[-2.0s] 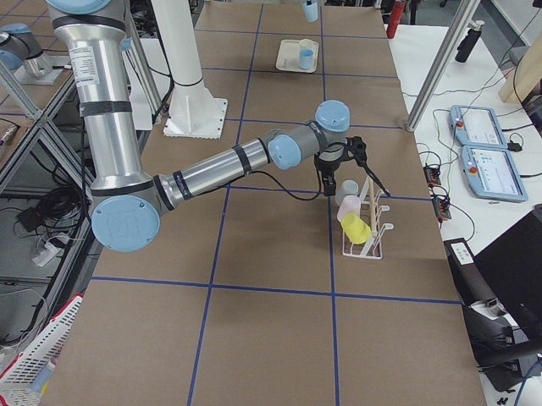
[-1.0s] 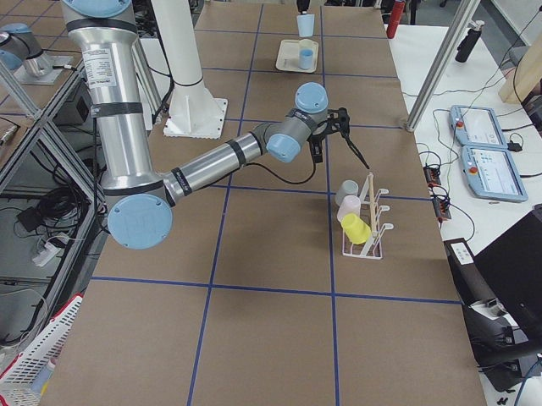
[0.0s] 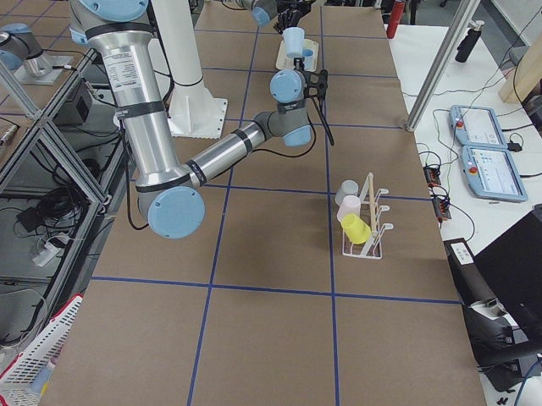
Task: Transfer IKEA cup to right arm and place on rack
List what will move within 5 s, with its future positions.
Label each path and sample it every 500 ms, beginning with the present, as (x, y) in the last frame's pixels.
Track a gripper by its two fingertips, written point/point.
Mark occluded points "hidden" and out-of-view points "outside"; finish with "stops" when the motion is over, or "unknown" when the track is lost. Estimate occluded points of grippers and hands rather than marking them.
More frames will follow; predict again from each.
light blue cup: (294, 42) (297, 38) (300, 33) (304, 29) (302, 26) stops
robot's left gripper: (286, 42)/(287, 42) (295, 39)/(295, 38) (296, 31)/(297, 31) (293, 29)/(294, 28) (291, 26)/(292, 26) (290, 25)/(290, 25) (287, 26)/(288, 26) (286, 26)/(287, 25) (286, 26)/(286, 25) (285, 26)/(287, 25) (277, 26)/(296, 22)
robot's right gripper: (302, 71)/(300, 97) (295, 45)/(292, 71) (291, 32)/(289, 58) (294, 28)/(293, 53) (297, 23)/(296, 48) (299, 21)/(298, 46) (301, 20)/(299, 44) stops

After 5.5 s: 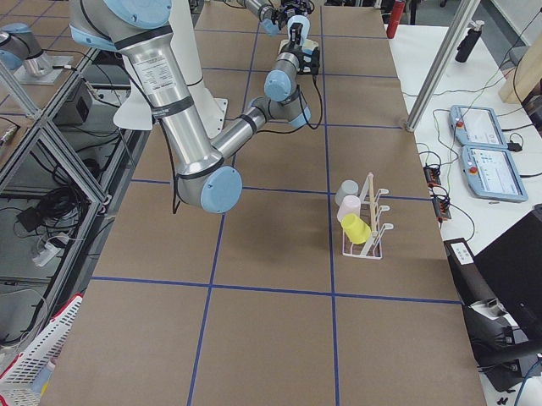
light blue cup: (299, 29) (325, 60) (352, 92) (377, 122) (397, 150) (395, 162) (392, 174) (390, 184) (387, 187) (385, 193) (383, 199)
robot's left gripper: (285, 30)/(306, 21) (302, 41)/(316, 32) (319, 36)/(331, 29) (331, 27)/(340, 25) (332, 25)/(340, 26) (331, 26)/(340, 26) (331, 25)/(340, 26) (331, 25)/(339, 26) (328, 26)/(336, 27) (318, 25)/(322, 30) (304, 28)/(308, 34)
robot's right gripper: (304, 36)/(304, 54) (329, 67)/(331, 85) (360, 89)/(363, 106) (379, 113)/(385, 128) (403, 145)/(410, 160) (399, 165)/(405, 179) (396, 170)/(402, 185) (392, 174)/(398, 188) (389, 176)/(394, 190) (386, 173)/(394, 192) (388, 166)/(396, 185)

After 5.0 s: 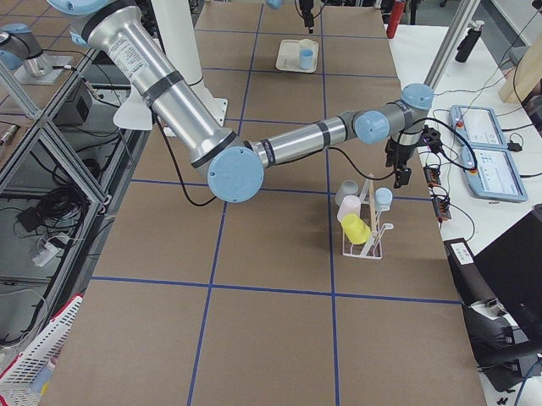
cream white cup: (307, 47) (307, 47) (307, 44) (310, 35) (312, 25) (310, 26) (306, 31) (301, 38) (301, 39) (307, 33) (305, 27)
robot's left gripper: (304, 29)/(307, 35) (299, 35)/(302, 42) (300, 42)/(301, 43) (305, 33)/(305, 33) (309, 18)/(309, 19) (312, 14)/(312, 14) (300, 25)/(300, 25) (294, 41)/(294, 40) (295, 40)/(295, 39) (298, 34)/(299, 34) (298, 22)/(299, 22)
robot's right gripper: (389, 165)/(397, 184) (388, 160)/(396, 180) (386, 160)/(394, 180) (386, 159)/(393, 179) (375, 139)/(380, 160) (352, 110)/(353, 133) (332, 81)/(331, 105) (315, 61)/(314, 86) (299, 43)/(300, 68) (296, 36)/(298, 61) (293, 31)/(296, 55)

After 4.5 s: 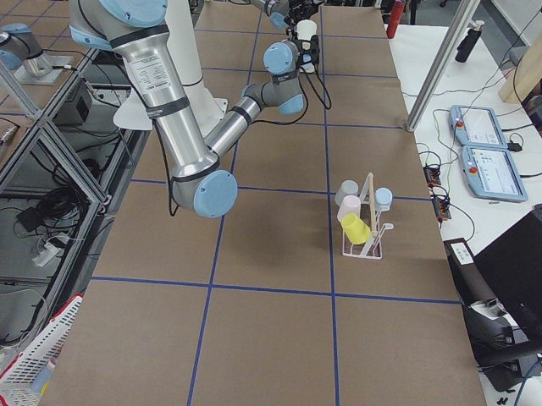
cream white cup: (307, 33) (305, 27) (304, 22) (303, 17) (301, 15) (300, 15) (300, 15) (299, 15) (299, 15) (300, 15) (304, 20)
robot's left gripper: (298, 35)/(299, 34) (298, 23)/(299, 22) (295, 18)/(296, 18) (293, 15)/(294, 15) (291, 13)/(292, 13) (290, 14)/(291, 14) (290, 15)/(291, 15) (289, 15)/(290, 15) (289, 15)/(290, 15) (281, 15)/(298, 12) (284, 16)/(305, 8)
robot's right gripper: (296, 36)/(298, 61) (293, 31)/(296, 56) (292, 21)/(293, 45) (297, 11)/(297, 35) (299, 11)/(299, 34) (299, 8)/(299, 31) (299, 8)/(299, 29) (299, 10)/(299, 29) (299, 11)/(299, 28) (299, 10)/(299, 27) (301, 14)/(301, 31)

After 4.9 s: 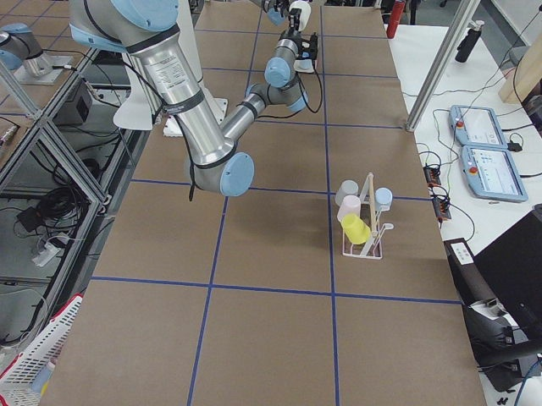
cream white cup: (300, 14) (322, 41) (343, 68) (365, 98) (385, 141) (406, 184) (411, 190) (404, 199) (400, 202) stops
robot's left gripper: (283, 15)/(304, 8) (293, 30)/(309, 19) (308, 33)/(321, 25) (317, 28)/(329, 23) (319, 30)/(330, 27) (320, 30)/(330, 27) (319, 29)/(329, 26) stops
robot's right gripper: (299, 11)/(299, 28) (315, 39)/(315, 57) (345, 66)/(345, 85) (365, 90)/(366, 108) (385, 132)/(389, 149) (406, 170)/(411, 186) (411, 179)/(416, 195) (404, 187)/(408, 203) (401, 190)/(406, 206) stops

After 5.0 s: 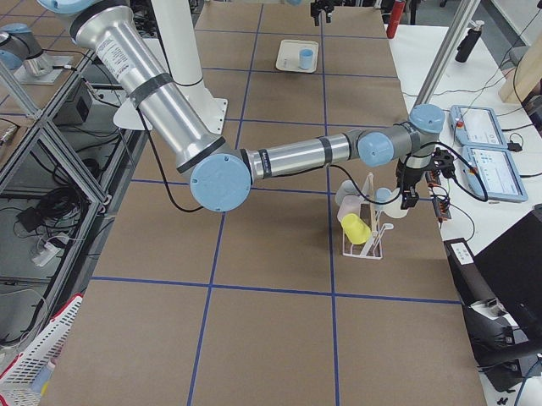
cream white cup: (396, 204) (394, 206) (392, 207) (389, 209) (387, 210) (386, 211) (384, 212) stops
robot's left gripper: (316, 26)/(327, 23) (316, 25)/(326, 22) (316, 25)/(326, 21) (315, 24)/(326, 20) (314, 22)/(325, 18) (313, 21)/(324, 18) (313, 21)/(324, 18) (313, 21)/(324, 18) (310, 23)/(321, 20) (306, 26)/(315, 25) (306, 31)/(312, 35)
robot's right gripper: (398, 192)/(403, 208) (397, 195)/(401, 211) (394, 196)/(398, 212) (393, 196)/(396, 213) (390, 197)/(394, 213) (388, 198)/(391, 214) (386, 198)/(389, 214) (386, 189)/(391, 211) (392, 177)/(398, 199) (393, 157)/(400, 178) (378, 154)/(386, 175)

